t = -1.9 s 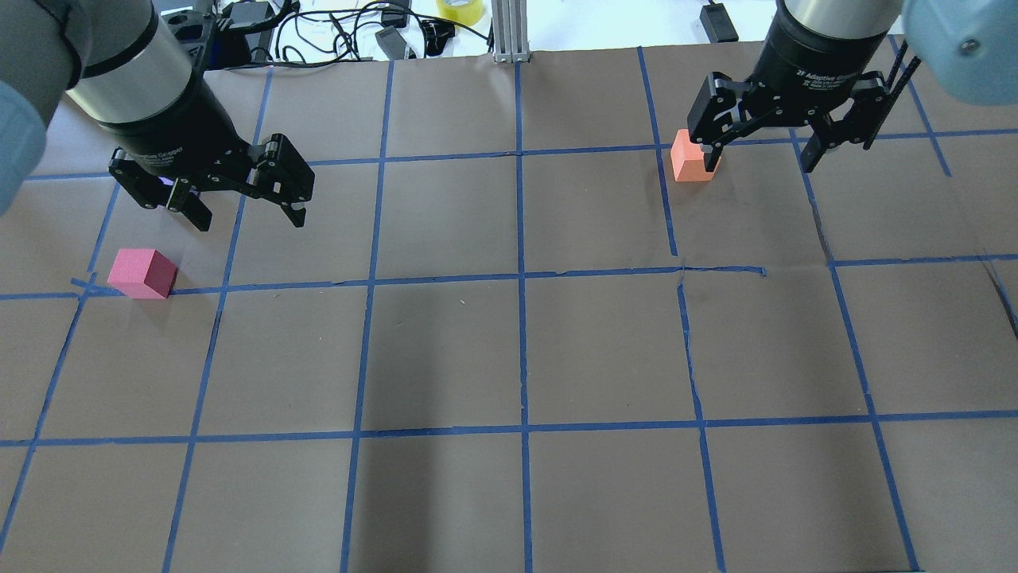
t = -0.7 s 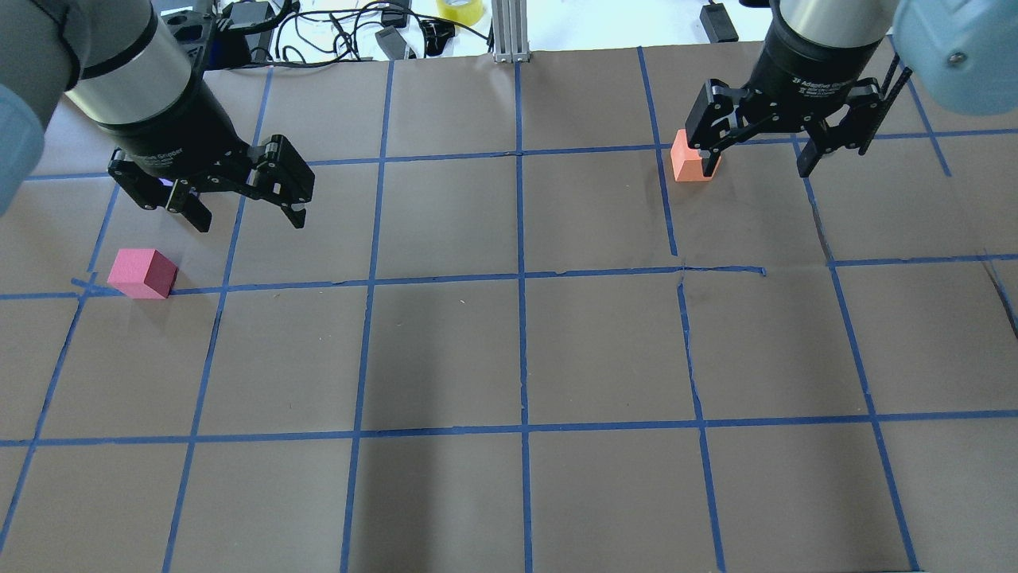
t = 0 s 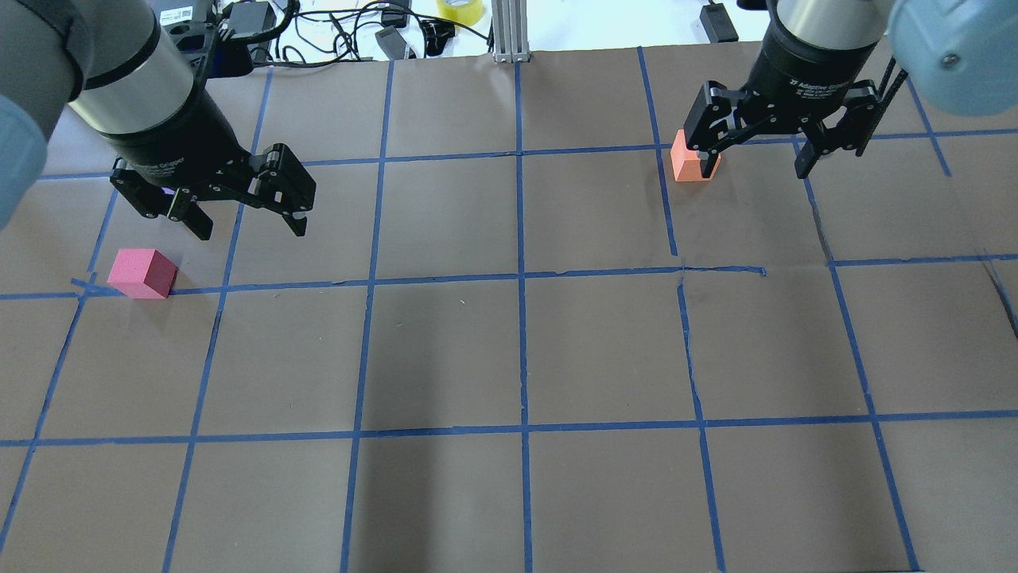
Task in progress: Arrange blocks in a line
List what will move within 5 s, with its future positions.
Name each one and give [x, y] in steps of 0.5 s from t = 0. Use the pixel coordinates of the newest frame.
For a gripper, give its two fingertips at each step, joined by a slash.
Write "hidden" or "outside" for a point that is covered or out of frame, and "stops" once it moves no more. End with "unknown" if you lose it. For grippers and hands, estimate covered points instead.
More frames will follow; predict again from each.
robot's left gripper: [213, 233]/[300, 229] [215, 238]/[301, 233] [218, 240]/[304, 236] [219, 241]/[304, 237] [221, 241]/[306, 237] [225, 241]/[310, 237] [227, 239]/[311, 236] [228, 239]/[312, 236] [227, 239]/[312, 236] [230, 239]/[314, 235] [237, 233]/[321, 230]
robot's right gripper: [709, 170]/[796, 171] [708, 165]/[795, 165] [712, 159]/[798, 161] [716, 151]/[802, 153] [713, 157]/[796, 159] [722, 147]/[802, 141] [712, 118]/[781, 112] [693, 121]/[753, 115] [679, 131]/[734, 127] [680, 137]/[733, 136] [675, 141]/[727, 142]

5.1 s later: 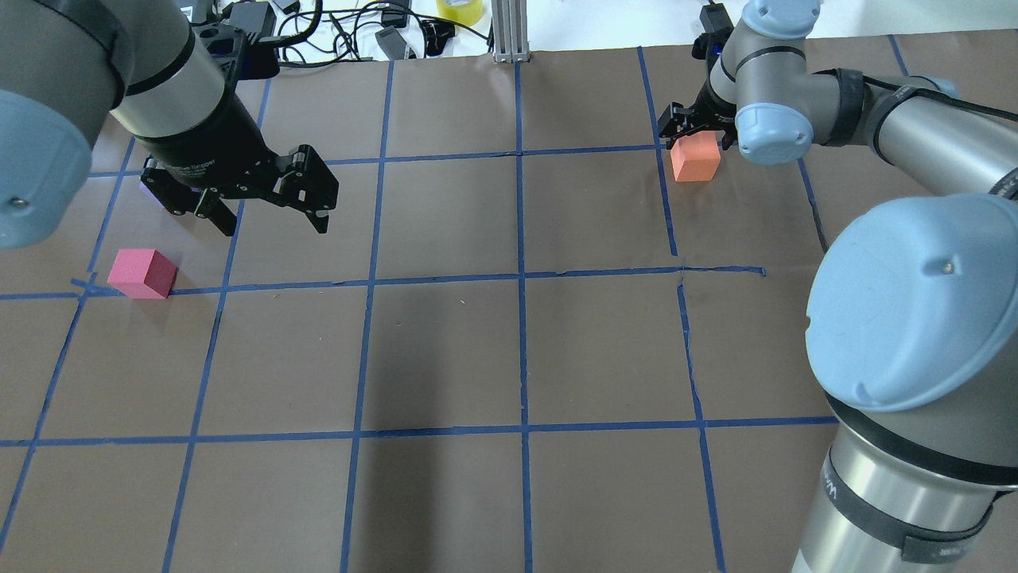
orange block: [695, 154] [695, 154] [692, 146] [631, 136] [544, 170] [499, 198] [490, 210] stops
robot's left gripper: [237, 229]/[321, 226] [238, 216]/[322, 213] [226, 204]/[311, 200] [224, 202]/[310, 198] [224, 198]/[309, 193] [221, 198]/[306, 193] [224, 197]/[309, 192] [229, 201]/[313, 196] [230, 231]/[314, 227] [227, 215]/[311, 210] [318, 169]/[391, 166]
robot's right gripper: [675, 141]/[726, 142] [679, 141]/[716, 142] [681, 132]/[713, 132] [617, 120]/[650, 123] [525, 153]/[556, 158] [484, 185]/[514, 189] [480, 196]/[510, 199] [467, 192]/[519, 197] [480, 158]/[537, 165] [566, 106]/[631, 111] [667, 111]/[742, 109]

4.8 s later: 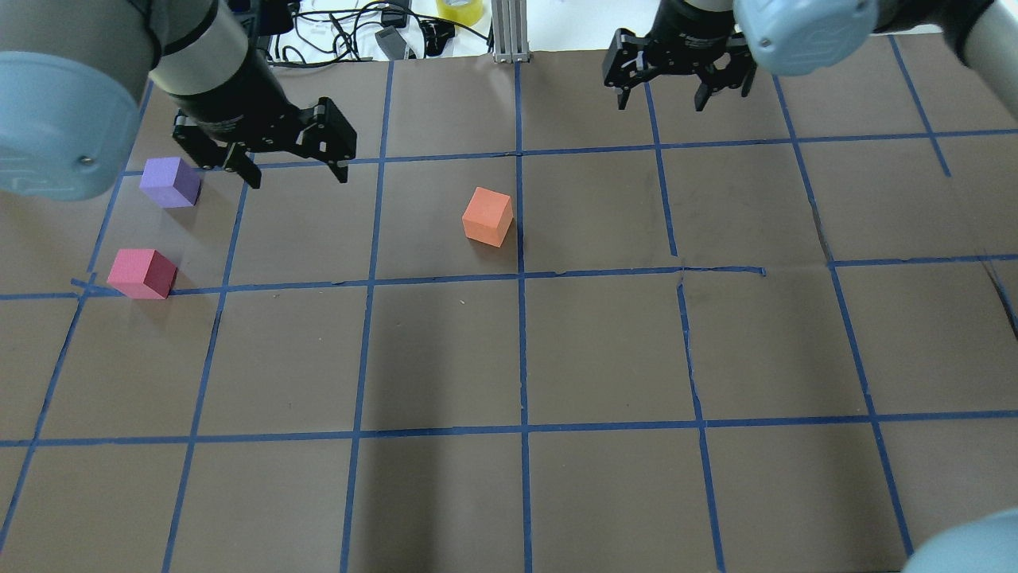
orange block: [488, 216] [488, 216] [488, 216] [488, 216] [488, 216] [479, 210] [433, 192] [325, 176] [214, 162] [158, 182] [140, 191]
robot's left gripper: [268, 181]/[346, 175] [380, 168]/[445, 169] [426, 174]/[484, 177] [447, 178]/[502, 181] [457, 199]/[509, 203] [470, 214]/[515, 218] [425, 179]/[454, 181] [299, 152]/[330, 150] [184, 162]/[216, 159] [137, 177]/[167, 173] [131, 187]/[160, 183]
robot's right gripper: [630, 103]/[701, 104] [706, 114]/[788, 107] [710, 130]/[794, 122] [709, 150]/[793, 144] stops

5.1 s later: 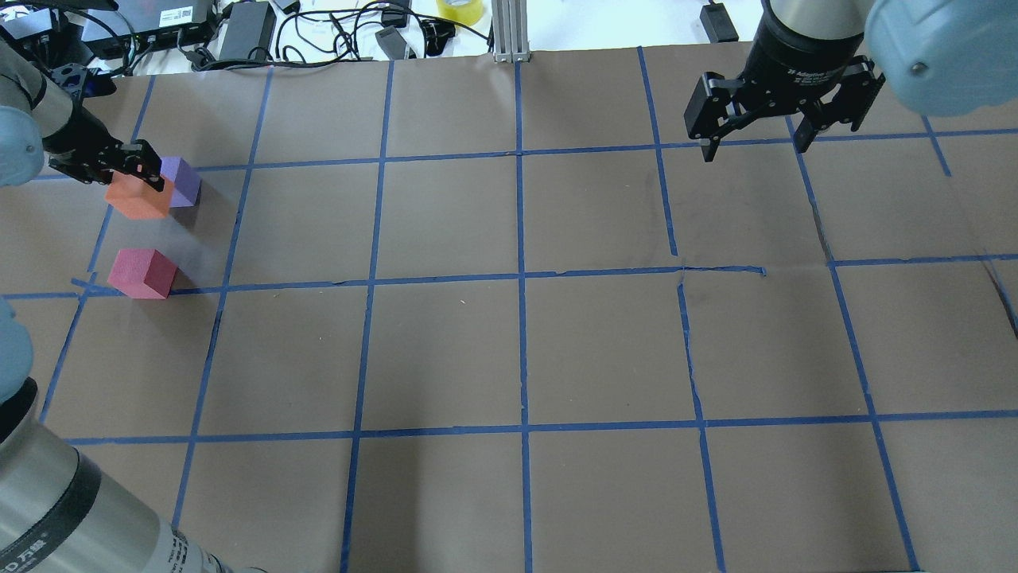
orange block: [138, 194] [136, 206] [141, 220] [151, 229] [155, 232] [147, 230] [142, 229] [145, 235] [147, 241] stops
robot's left gripper: [130, 189]/[159, 186] [124, 201]/[153, 199] [133, 216]/[161, 213] [143, 225]/[171, 222] [148, 229]/[175, 227] [149, 231]/[177, 229] [127, 225]/[156, 222] [128, 231]/[156, 228] [138, 238]/[166, 235] [142, 242]/[170, 239] [145, 246]/[173, 243]

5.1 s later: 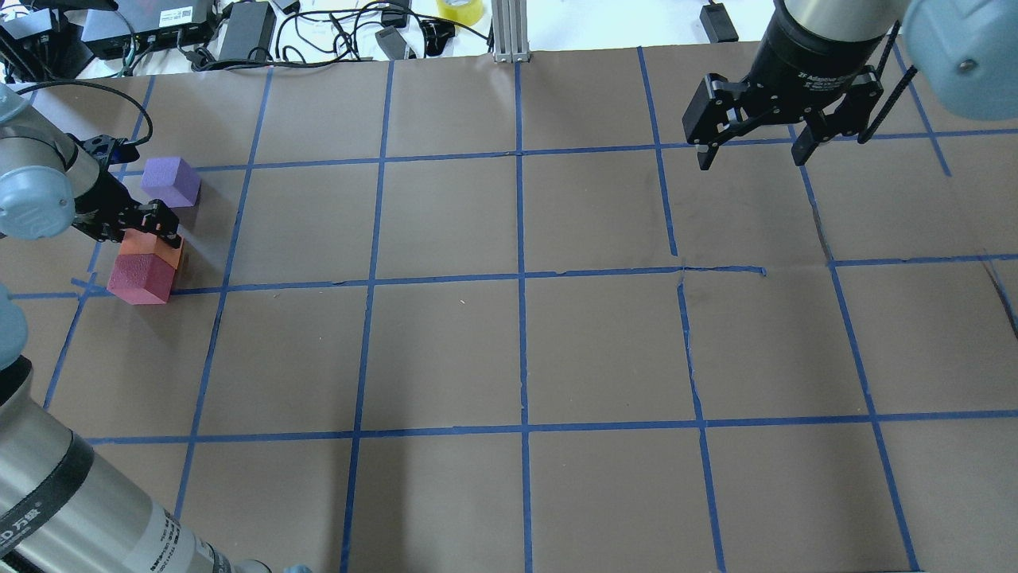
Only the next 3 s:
robot's left gripper: [143, 247]/[174, 243] [127, 243]/[177, 238] [122, 212]/[180, 211] [157, 174]/[229, 190] [231, 176]/[312, 195] [216, 168]/[295, 172] [201, 159]/[281, 161]

